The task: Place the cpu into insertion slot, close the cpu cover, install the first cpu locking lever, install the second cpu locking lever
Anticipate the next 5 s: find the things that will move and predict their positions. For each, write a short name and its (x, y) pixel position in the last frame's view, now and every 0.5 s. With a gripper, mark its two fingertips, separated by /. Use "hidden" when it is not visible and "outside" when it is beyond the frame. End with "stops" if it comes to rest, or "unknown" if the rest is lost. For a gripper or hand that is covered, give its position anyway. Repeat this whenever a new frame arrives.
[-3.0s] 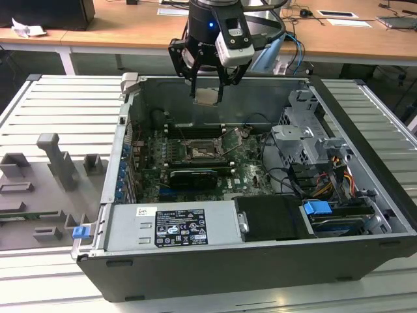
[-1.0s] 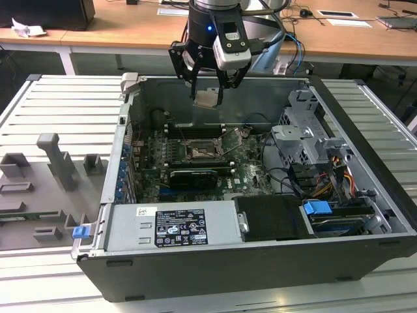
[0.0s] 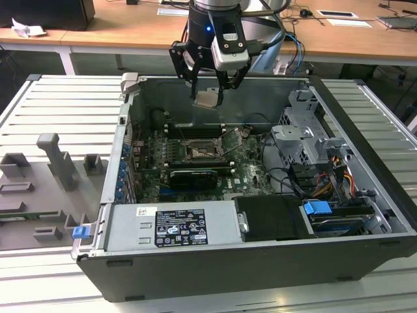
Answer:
gripper: (218, 107)/(196, 102) (218, 107)/(197, 102) (219, 107)/(197, 102) (219, 108)/(197, 102) (219, 109)/(198, 103) (219, 111)/(199, 103) (219, 111)/(200, 103) (219, 113)/(200, 105) stops

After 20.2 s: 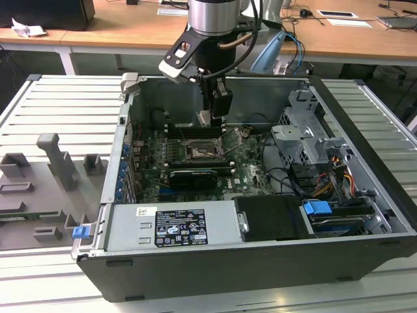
silver cpu chip: (210, 117) (210, 119) (210, 121) (209, 123) (209, 124) (209, 125) (209, 126) (209, 128) (208, 130) (207, 132) (206, 134)
gripper: (215, 129)/(209, 115) (215, 131)/(209, 117) (215, 133)/(209, 119) (215, 134)/(209, 120) (215, 135)/(208, 121) (214, 136)/(209, 122) (214, 137)/(210, 122) (213, 139)/(209, 125) (212, 144)/(210, 129) (211, 146)/(210, 131) (209, 148)/(207, 133)

